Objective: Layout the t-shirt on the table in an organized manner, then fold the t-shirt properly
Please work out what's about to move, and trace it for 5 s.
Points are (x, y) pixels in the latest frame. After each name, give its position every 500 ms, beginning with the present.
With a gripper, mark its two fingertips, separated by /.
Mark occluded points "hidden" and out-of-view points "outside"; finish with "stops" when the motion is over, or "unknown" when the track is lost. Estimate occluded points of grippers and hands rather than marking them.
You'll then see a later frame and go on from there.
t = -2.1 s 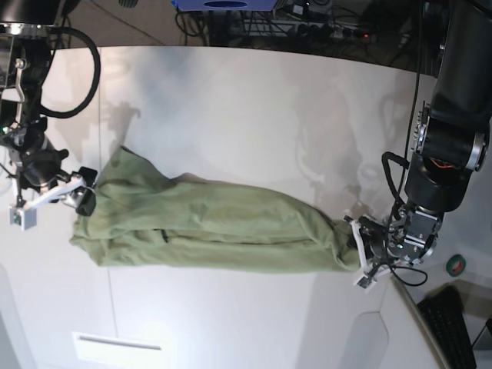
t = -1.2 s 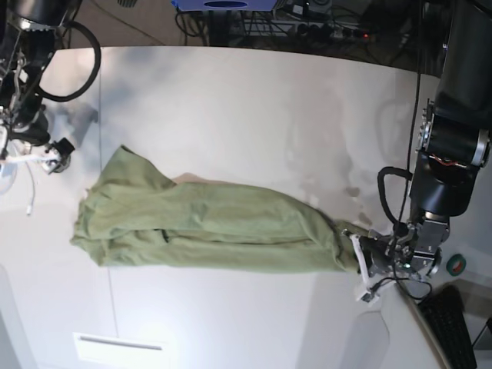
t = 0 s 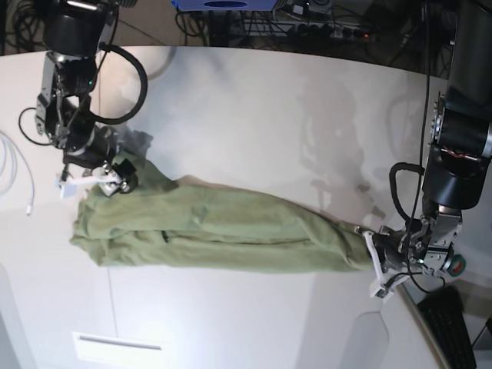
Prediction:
green t-shirt: (201, 224) (199, 220) (196, 215) (193, 211) (193, 211) (193, 218) (178, 274) (196, 320) (248, 332) (272, 255) (301, 214)
robot's left gripper: (372, 251)/(371, 251) (372, 251)/(372, 251) (378, 223)/(377, 223) (377, 227)/(377, 227) (377, 226)/(377, 226) (384, 223)/(383, 223) (336, 307)/(336, 306) outside (319, 273)/(318, 273) (355, 94)/(354, 94) (426, 103)/(425, 103)
robot's right gripper: (126, 185)/(110, 163) (120, 174)/(118, 171) (114, 161)/(113, 160) (116, 145)/(107, 134) (114, 141)/(111, 138) (81, 152)/(81, 152) (16, 300)/(16, 300) outside (24, 299)/(24, 298) (95, 255)/(94, 255) (184, 253)/(172, 248)

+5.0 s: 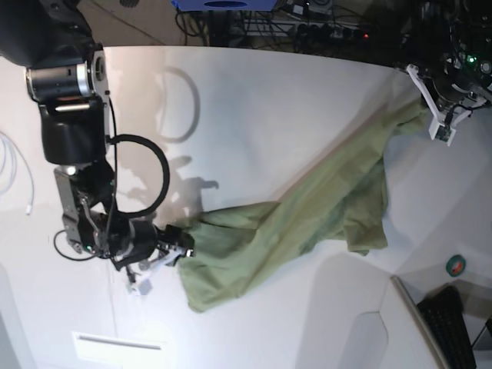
green t-shirt: (301, 214) (301, 214) (301, 214) (301, 214) (301, 214) (301, 214) (301, 214) (301, 214) (298, 214) (254, 221) (135, 286)
robot's left gripper: (426, 103)/(425, 103) (426, 108)/(425, 108) (426, 108)/(425, 108) (427, 109)/(427, 108) (427, 109)/(426, 108) (427, 109)/(426, 108) (427, 109)/(426, 108) (427, 109)/(426, 108) (427, 109)/(426, 108) (411, 182)/(410, 182) outside
robot's right gripper: (184, 253)/(172, 248) (197, 259)/(179, 250) (187, 241)/(169, 230) (213, 255)/(193, 244) (206, 250)/(187, 239) (199, 259)/(181, 247) (195, 252)/(184, 241) (193, 251)/(184, 243) (186, 246)/(185, 246) (130, 238)/(129, 238) outside

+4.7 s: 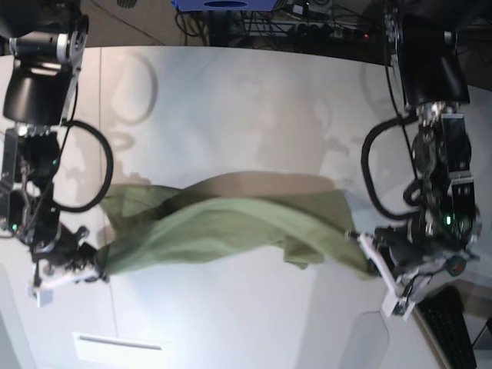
green t-shirt: (228, 226) (73, 327) (145, 280) (181, 238) (193, 199) (197, 196) (197, 204) (198, 207) (203, 211) (198, 214) (196, 215)
robot's left gripper: (377, 260)/(376, 260) outside (331, 295)/(330, 295) (336, 155)/(336, 155) (374, 114)/(374, 114) (375, 133)/(374, 133) (366, 154)/(365, 154) (367, 159)/(367, 159) (376, 164)/(376, 164) (365, 180)/(365, 180) (365, 188)/(365, 188)
robot's right gripper: (94, 277)/(93, 276) outside outside (43, 150)/(43, 150) (51, 112)/(51, 111) (50, 165)/(50, 165) (57, 186)/(56, 185) (73, 210)/(73, 210) (83, 210)/(82, 209) (69, 214)/(68, 213) (67, 201)/(67, 201)

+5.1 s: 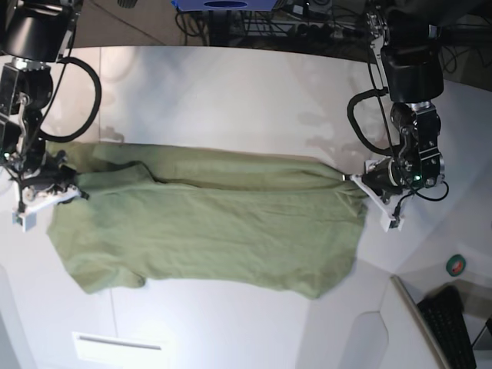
green t-shirt: (196, 215) (204, 205) (208, 194) (201, 184) (194, 181) (194, 183) (194, 184) (195, 185) (197, 194) (197, 202) (197, 204)
robot's left gripper: (365, 187)/(364, 187) (373, 155)/(373, 155) (380, 117)/(379, 117) (367, 119)/(366, 119) (370, 128)/(369, 128) (371, 133)/(370, 133) (371, 133)/(370, 133) (371, 133)/(370, 133) (362, 145)/(362, 145) (359, 162)/(359, 162) (350, 166)/(349, 166)
robot's right gripper: (67, 202)/(66, 201) (56, 174)/(56, 174) (62, 122)/(61, 122) (48, 101)/(48, 101) (60, 87)/(60, 87) (61, 103)/(60, 103) (60, 114)/(59, 114) (59, 112)/(59, 111) (54, 155)/(53, 155) (58, 174)/(57, 173) (64, 187)/(64, 186)

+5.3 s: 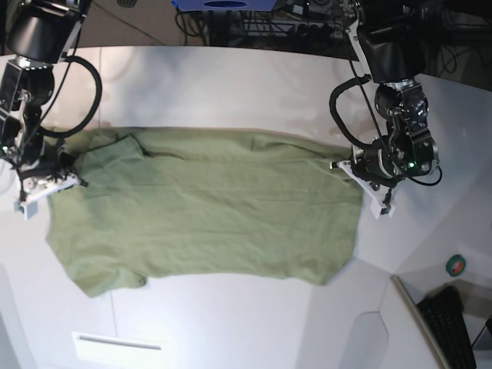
robot's left gripper: (351, 169)/(351, 169) (347, 177)/(346, 177) (348, 179)/(347, 179) (349, 179)/(349, 179) (359, 178)/(359, 178) (352, 179)/(352, 179) (352, 180)/(352, 180) (353, 180)/(352, 180) (359, 175)/(358, 175) (363, 180)/(363, 180) (377, 180)/(349, 185)
robot's right gripper: (69, 187)/(68, 187) (66, 197)/(66, 197) (68, 198)/(67, 197) (77, 208)/(77, 208) (77, 209)/(77, 209) (76, 214)/(76, 213) (74, 217)/(73, 216) (74, 214)/(74, 214) (74, 214)/(74, 214) (74, 215)/(74, 214) (75, 215)/(58, 205)

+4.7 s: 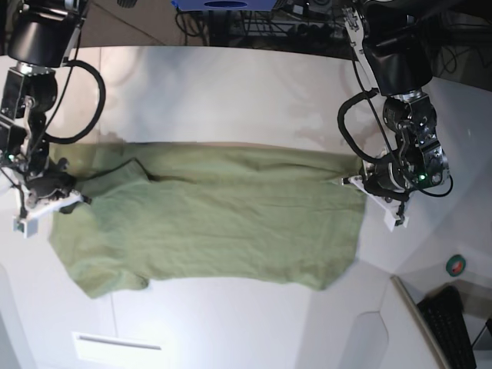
robot's left gripper: (363, 181)/(363, 181) (386, 194)/(350, 202) (407, 137)/(386, 159) (383, 138)/(366, 151) (384, 137)/(367, 150) (384, 137)/(367, 149) (384, 139)/(367, 152) (373, 144)/(373, 144) (368, 174)/(368, 174) (341, 218)/(340, 218) (381, 160)/(380, 161)
robot's right gripper: (68, 213)/(67, 213) (71, 222)/(48, 206) (23, 152)/(22, 126) (51, 149)/(54, 123) (56, 162)/(57, 140) (62, 161)/(63, 147) (64, 152)/(64, 151) stops

